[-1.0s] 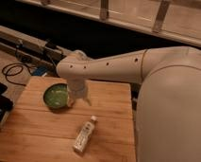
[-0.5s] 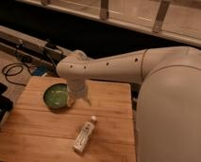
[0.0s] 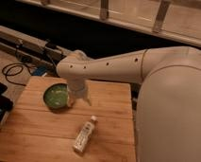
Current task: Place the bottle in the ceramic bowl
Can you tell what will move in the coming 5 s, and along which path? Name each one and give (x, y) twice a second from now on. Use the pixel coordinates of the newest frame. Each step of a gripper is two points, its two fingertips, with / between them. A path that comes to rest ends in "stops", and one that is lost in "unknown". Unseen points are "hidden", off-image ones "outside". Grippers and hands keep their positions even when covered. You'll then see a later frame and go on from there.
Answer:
robot's right gripper: (70, 107)/(90, 105) (70, 107)/(90, 105) (70, 107)/(90, 105) (73, 109)/(92, 107) (84, 116)/(104, 115) (84, 117)/(104, 116) (86, 124)/(105, 124) (85, 124)/(104, 124) (84, 124)/(103, 124) (81, 127)/(99, 126) (79, 129)/(97, 128)

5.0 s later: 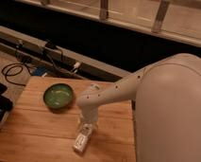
small white-capped plastic bottle: (84, 136) (84, 136) (85, 130) (86, 124) (82, 114) (74, 102) (71, 99) (67, 95) (63, 89) (63, 87) (60, 92)
robot's right gripper: (79, 129)/(97, 128) (79, 129)/(97, 129) (80, 132)/(93, 132) (87, 126)/(88, 126) (86, 108)/(87, 108) (72, 97)/(74, 97) (73, 97)/(74, 97) (64, 89)/(66, 89) (60, 82)/(62, 81) (55, 84)/(66, 80) (50, 86)/(70, 77)

